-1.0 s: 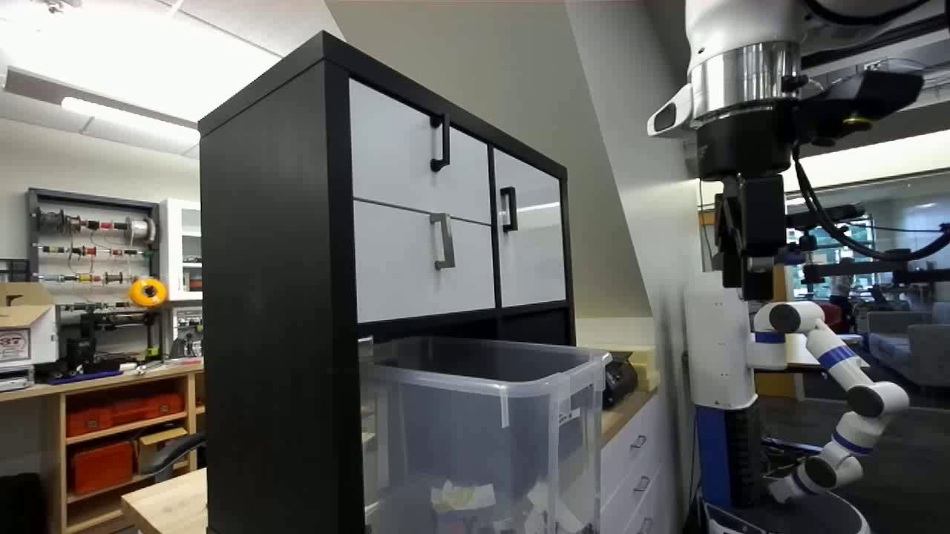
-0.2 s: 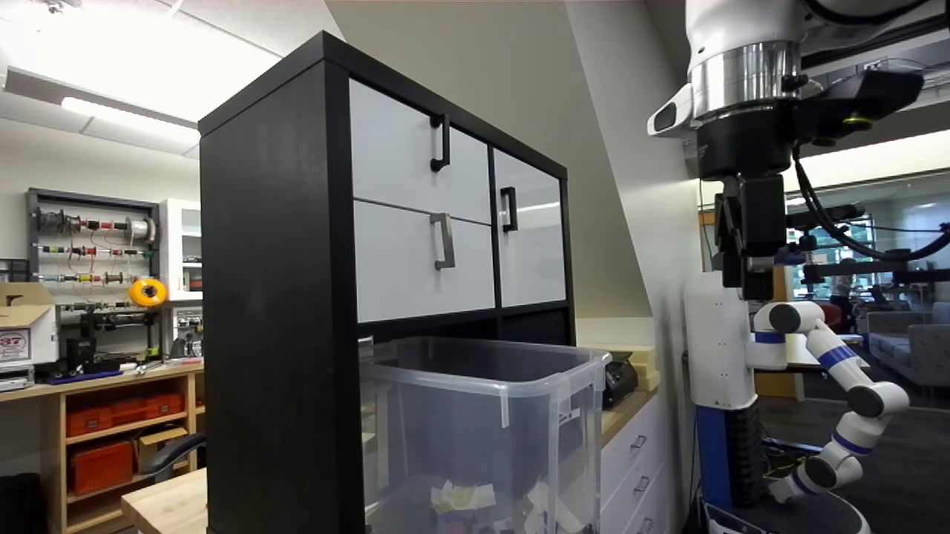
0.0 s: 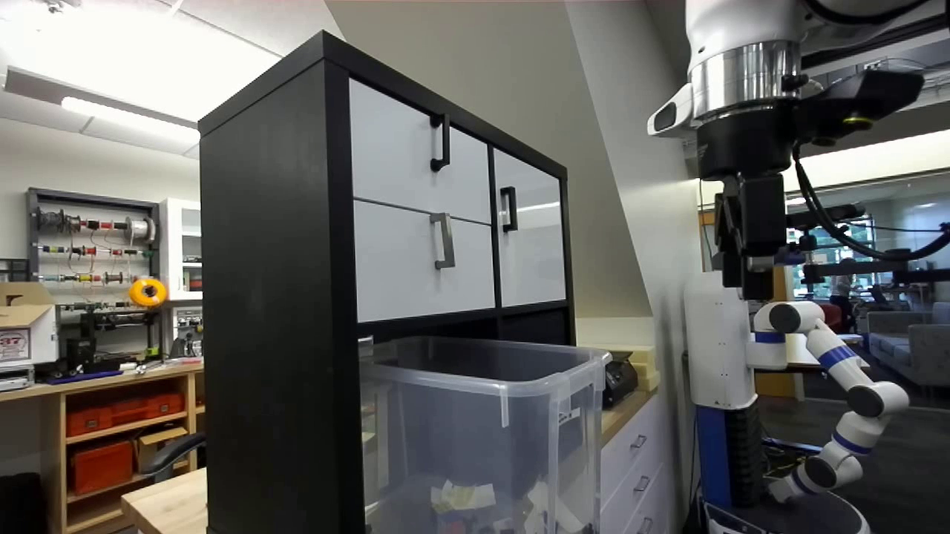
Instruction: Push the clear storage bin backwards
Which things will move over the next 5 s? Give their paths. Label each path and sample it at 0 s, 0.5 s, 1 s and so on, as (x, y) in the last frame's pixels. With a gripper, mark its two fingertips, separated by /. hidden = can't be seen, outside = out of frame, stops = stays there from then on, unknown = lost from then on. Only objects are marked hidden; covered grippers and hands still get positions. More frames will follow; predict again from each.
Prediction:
clear plastic storage bin: (478, 444) (478, 444) (478, 444) (478, 444) (478, 444) (478, 444) (478, 444) (467, 442) (449, 439) (433, 437) (426, 436)
gripper: (733, 286)/(754, 298) (724, 285)/(743, 296) (694, 321)/(701, 335) (676, 387)/(679, 412) (649, 433)/(644, 462) (606, 437)/(600, 450) (579, 430)/(578, 430) (550, 429)/(550, 429) (515, 417)/(515, 417) (480, 404)/(479, 404) (456, 401)/(456, 401)

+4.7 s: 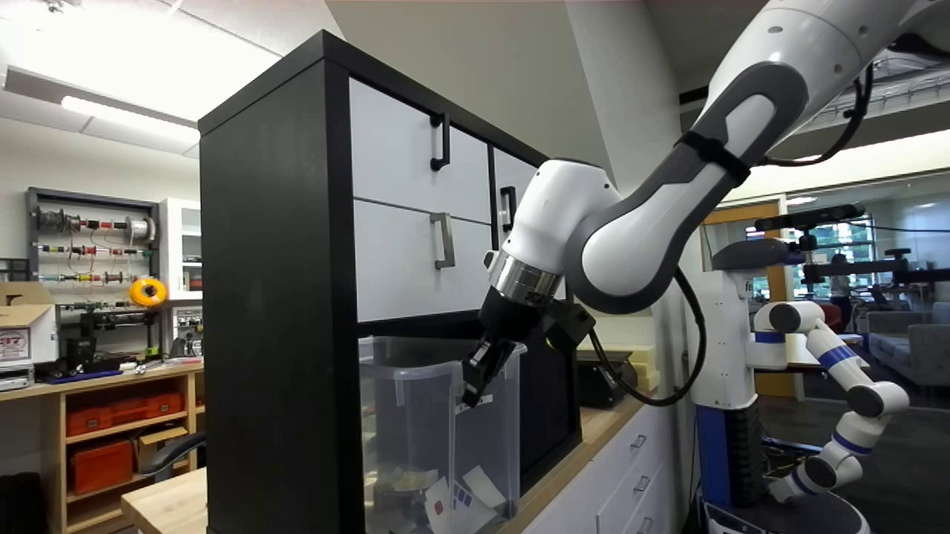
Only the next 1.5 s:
gripper: (469, 403)/(468, 403) (454, 401)/(453, 401) (484, 406)/(474, 417) (567, 403)/(550, 427)

